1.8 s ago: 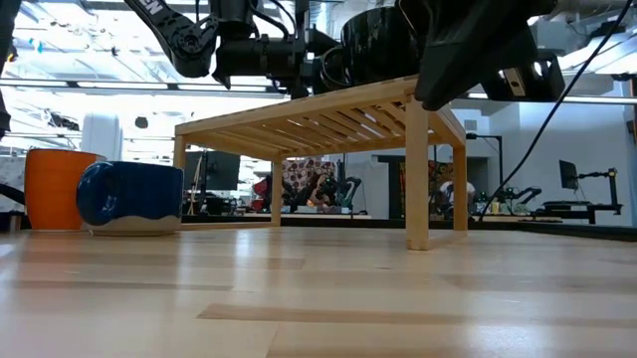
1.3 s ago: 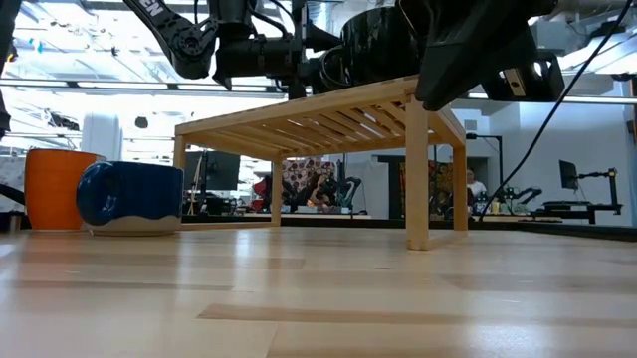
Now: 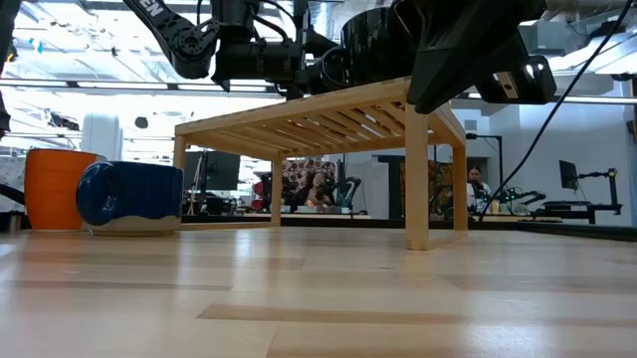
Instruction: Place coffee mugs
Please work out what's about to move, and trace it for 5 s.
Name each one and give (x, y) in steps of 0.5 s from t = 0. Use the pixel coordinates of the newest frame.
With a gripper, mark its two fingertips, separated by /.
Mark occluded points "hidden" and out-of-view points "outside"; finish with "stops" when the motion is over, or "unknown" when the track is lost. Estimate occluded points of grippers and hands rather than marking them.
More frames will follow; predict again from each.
blue mug with beige base: (130, 198) (130, 198) (130, 198) (130, 198) (130, 198) (130, 198) (130, 198) (130, 198) (128, 198) (121, 181) (125, 123)
robot's left gripper: (353, 65)/(353, 53) (353, 66)/(353, 52) (353, 74)/(353, 45) (342, 67)/(343, 38) (302, 60)/(309, 29) (216, 30)/outside (163, 93)/(172, 70) (155, 134)/(159, 121) (141, 179)/(146, 174) (130, 182)/(130, 182) (111, 89)/(111, 88)
robot's right gripper: (418, 99)/(425, 108) (418, 98)/(424, 107) (414, 100)/(420, 109) (410, 102)/(417, 110) (410, 102)/(417, 110) (410, 102)/(417, 110) (409, 102)/(415, 111) (405, 104)/(412, 112) (405, 104)/(411, 113) (403, 105)/(409, 113) (398, 104)/(404, 112)

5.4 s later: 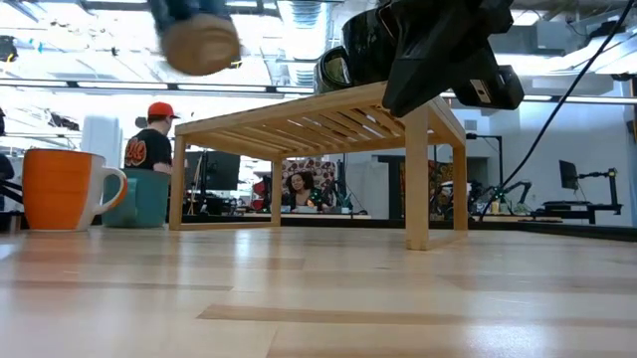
blue mug with beige base: (193, 27) (257, 70) (271, 100) (275, 102) stops
robot's left gripper: outside (269, 64)/(269, 64) (279, 95)/(279, 95) (286, 92)/(286, 91) (285, 92)/(285, 91) (282, 94)/(283, 92) (273, 80)/(276, 76) outside outside outside (158, 72)/(160, 57)
robot's right gripper: (393, 102)/(399, 110) (393, 102)/(400, 110) (394, 102)/(400, 110) (389, 100)/(395, 109) (387, 99)/(393, 107) (386, 98)/(392, 106) (394, 85)/(400, 95) outside outside outside outside/(481, 0)

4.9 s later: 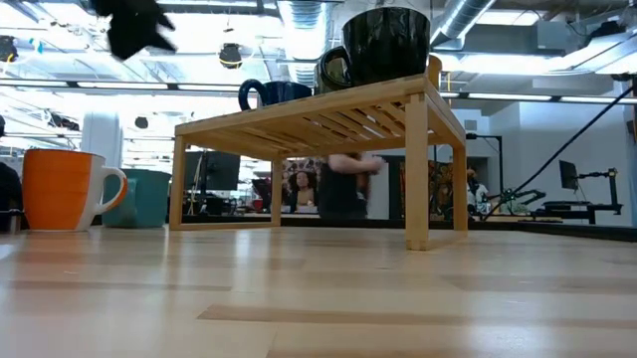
orange and white mug: (70, 190) (70, 190) (70, 190) (70, 190) (119, 108) (169, 26) (281, 26) (287, 51) (288, 66) (294, 68) (294, 68)
robot's left gripper: (179, 50)/(178, 33) (84, 137)/(90, 136) (87, 150)/(92, 151) (70, 173)/(74, 175) (67, 106)/(67, 106) outside (279, 3)/(279, 3) (283, 23)/(283, 23) (283, 43)/(283, 43) (293, 49)/(292, 44) (294, 26)/(295, 14)
robot's right gripper: outside (493, 20)/(496, 22) (498, 23)/(500, 25) (497, 22)/(500, 25) (497, 22)/(500, 25) (497, 22)/(500, 25) (493, 19)/(496, 22) stops

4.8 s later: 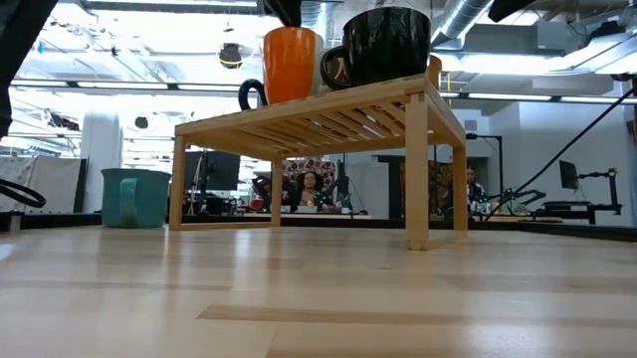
teal mug: (135, 198) (135, 198) (135, 198) (135, 198) (135, 198) (132, 198) (137, 158) (149, 92) (170, 81) (194, 85) (218, 88)
robot's left gripper: (298, 34)/(298, 25) outside (165, 63)/(173, 59) (114, 141)/(108, 144) (119, 167)/(109, 174) (116, 185)/(102, 192) (114, 170)/(113, 171) (145, 86)/(145, 86) (185, 62)/(185, 62) (213, 70)/(213, 70) (218, 73)/(217, 72)

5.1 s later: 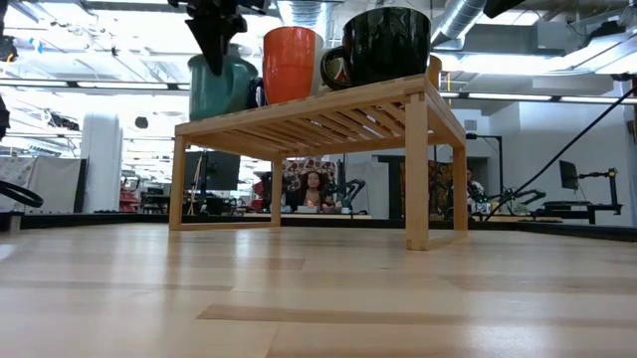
robot's left gripper: (223, 74)/(221, 73) (219, 75)/(216, 75) (227, 54)/(222, 51) outside outside outside outside (160, 35)/(160, 35) (165, 43)/(165, 43) (171, 95)/(171, 95) (170, 97)/(170, 97)
robot's right gripper: (486, 14)/(489, 17) (486, 14)/(489, 17) (486, 14)/(489, 17) (485, 13)/(488, 17) (476, 7)/(479, 11) outside outside outside outside outside (509, 31)/(508, 32)

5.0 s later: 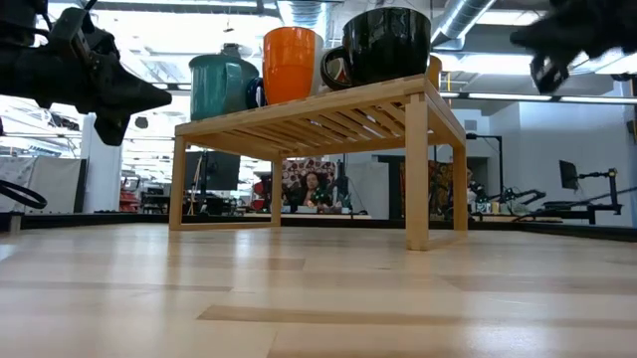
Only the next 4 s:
robot's right gripper: (509, 31)/(508, 32) (523, 74)/(522, 74) (518, 76)/(514, 80) (520, 70)/(515, 76) stops

